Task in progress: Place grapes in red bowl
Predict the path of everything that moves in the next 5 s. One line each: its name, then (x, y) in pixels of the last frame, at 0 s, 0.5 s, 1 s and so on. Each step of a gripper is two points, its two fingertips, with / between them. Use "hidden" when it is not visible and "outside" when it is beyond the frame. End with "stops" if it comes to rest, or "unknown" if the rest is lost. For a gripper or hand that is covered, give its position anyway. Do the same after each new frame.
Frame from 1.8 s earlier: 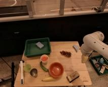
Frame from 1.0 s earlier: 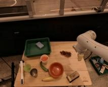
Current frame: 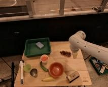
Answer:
robot's right gripper: (75, 58)/(70, 48) (73, 57)/(69, 47) (72, 56)/(67, 46) (72, 55)/(67, 46) (72, 55)/(67, 46) (72, 55)/(67, 46) (71, 56)/(66, 47) (70, 57)/(65, 48) (69, 57)/(64, 50) (67, 58)/(64, 51) (67, 57)/(64, 52)

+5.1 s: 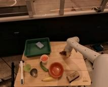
bunch of red grapes: (65, 54) (66, 53) (67, 52) (67, 50) (67, 49) (66, 49) (65, 48) (63, 48) (61, 49) (59, 50) (56, 51)
robot's right gripper: (66, 57)/(64, 52) (66, 54)/(65, 53) (66, 52)/(66, 52) (67, 51)/(67, 50) (67, 50)/(67, 49) (66, 49)/(66, 48) (65, 49)/(64, 48) (63, 49)/(62, 49) (60, 50)/(60, 50) (59, 51)/(58, 51) (55, 52)/(54, 51)

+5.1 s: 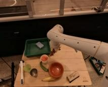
bunch of red grapes: (55, 51) (51, 52) (48, 53) (45, 54) (41, 55) (39, 56) (37, 57) (44, 57) (50, 58) (53, 60) (55, 63)
robot's right gripper: (55, 52)/(54, 51) (51, 53)/(50, 52) (47, 54)/(46, 53) (45, 55)/(44, 54) (42, 55)/(41, 55) (38, 56)/(37, 56) (38, 58)/(37, 57) (44, 58)/(43, 57) (50, 59)/(49, 59) (53, 61)/(52, 60) (57, 64)/(56, 63)

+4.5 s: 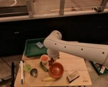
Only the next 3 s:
bunch of red grapes: (53, 60) (55, 63) (56, 66) (57, 69) (57, 69) stops
robot's right gripper: (53, 61)/(52, 60) (57, 64)/(56, 63) (57, 67)/(56, 66) (57, 69)/(56, 68) (57, 71)/(57, 70) (60, 72)/(54, 69) (63, 74)/(52, 67)

